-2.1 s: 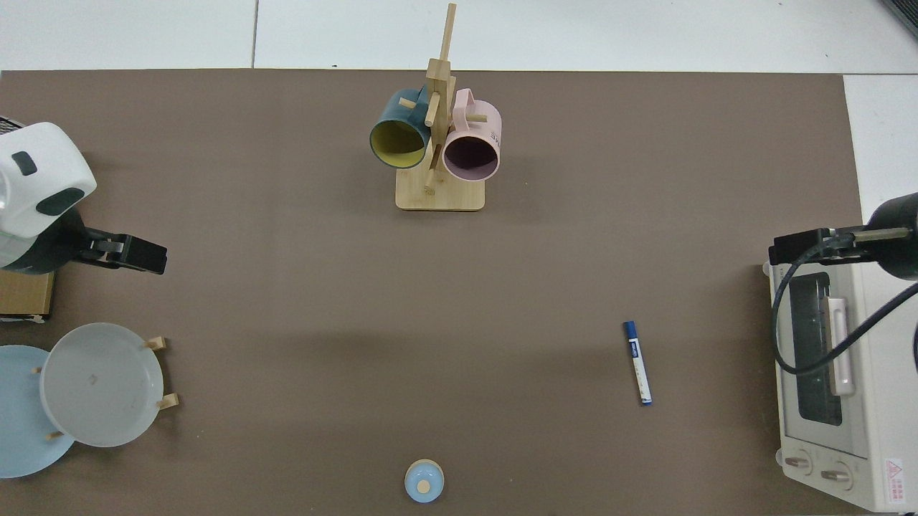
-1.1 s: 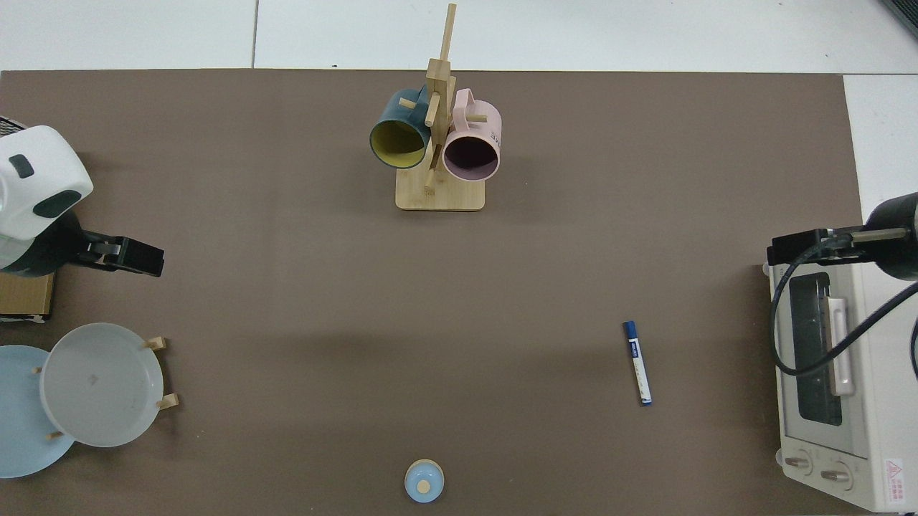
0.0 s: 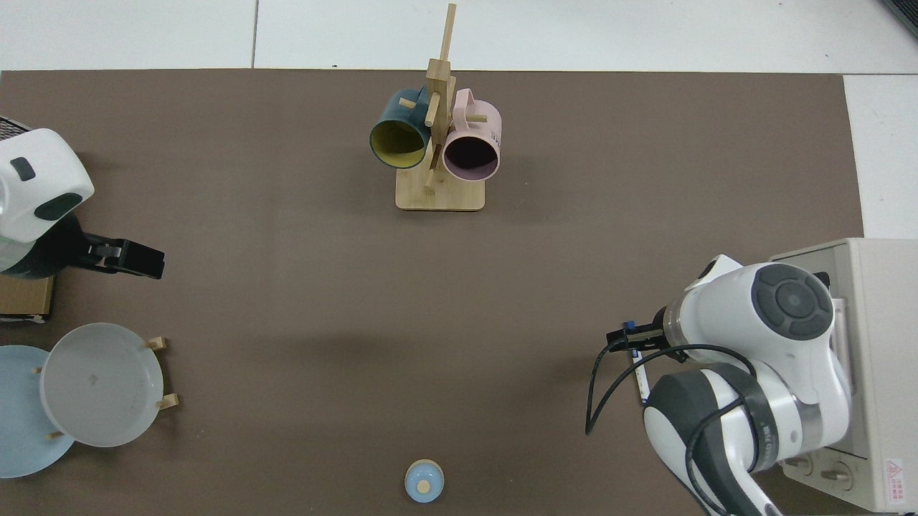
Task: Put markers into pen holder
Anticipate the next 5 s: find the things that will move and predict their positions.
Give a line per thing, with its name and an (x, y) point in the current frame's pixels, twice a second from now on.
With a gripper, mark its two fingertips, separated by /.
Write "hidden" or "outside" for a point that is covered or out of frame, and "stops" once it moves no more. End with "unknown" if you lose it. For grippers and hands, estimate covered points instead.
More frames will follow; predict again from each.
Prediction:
white marker with blue cap: (638, 363) (638, 363) (638, 363) (638, 363) (636, 362) (625, 357) (593, 340) (527, 320) (459, 277) (390, 253) (344, 249)
robot's left gripper: (157, 270)/(83, 261) (157, 271)/(84, 262) (158, 272)/(84, 263) (158, 272)/(85, 263) (159, 274)/(86, 265) (161, 275)/(88, 265) (158, 281)/(92, 259) (173, 287)/(120, 247) (183, 284)/(152, 225) (231, 283)/(221, 210) (272, 286)/(273, 211)
robot's right gripper: (674, 338)/(620, 345) (665, 353)/(614, 358) (667, 360)/(617, 363) (661, 362)/(616, 363) (643, 360)/(633, 360) (635, 357)/(626, 356) (612, 338)/(603, 334) (528, 320)/(521, 312) (469, 279)/(465, 268) (391, 260)/(389, 248) (345, 258)/(344, 246)

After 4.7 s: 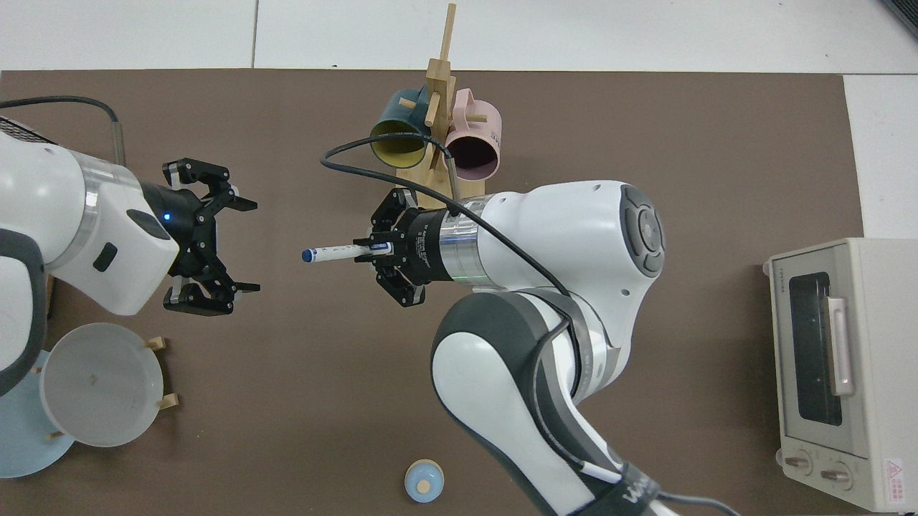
white marker with blue cap: (353, 251) (339, 248) (339, 248) (338, 249) (338, 252) (301, 253) (190, 243) (70, 247) (0, 252) hidden hidden
robot's left gripper: (253, 285)/(251, 209) (290, 287)/(294, 216) (311, 275)/(313, 239) (317, 258)/(319, 244) (320, 261)/(321, 248) (300, 265)/(301, 252) (160, 250)/(160, 237) (14, 258)/(14, 244) outside outside outside
robot's right gripper: (360, 257)/(359, 245) (346, 255)/(345, 243) (345, 254)/(345, 242) (344, 257)/(343, 245) (344, 262)/(342, 239) (355, 283)/(350, 213) (431, 321)/(394, 262) (590, 291)/(531, 249) (740, 248)/(671, 229) (843, 237)/(769, 237) (844, 237)/(771, 239)

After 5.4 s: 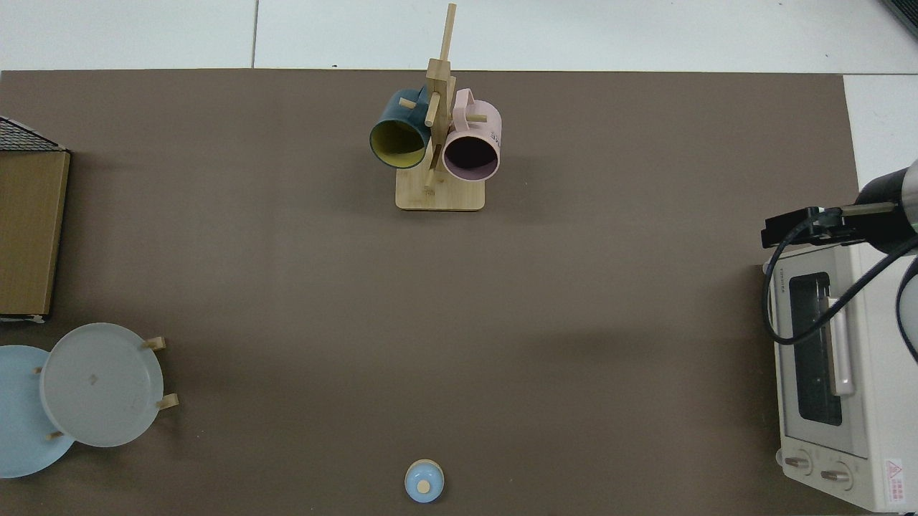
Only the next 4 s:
robot's left gripper: outside outside outside outside (148, 287)/(104, 237) (209, 285)/(150, 257) (185, 249)/(116, 237) (146, 266)/(70, 261) (153, 270)/(78, 260)
robot's right gripper: (841, 237)/(768, 239) (842, 237)/(768, 239) (841, 238)/(768, 240) (842, 259)/(768, 261) (857, 257)/(785, 263) (851, 258)/(778, 262) (874, 264)/(800, 264) (865, 263)/(791, 265) (865, 263)/(791, 265)

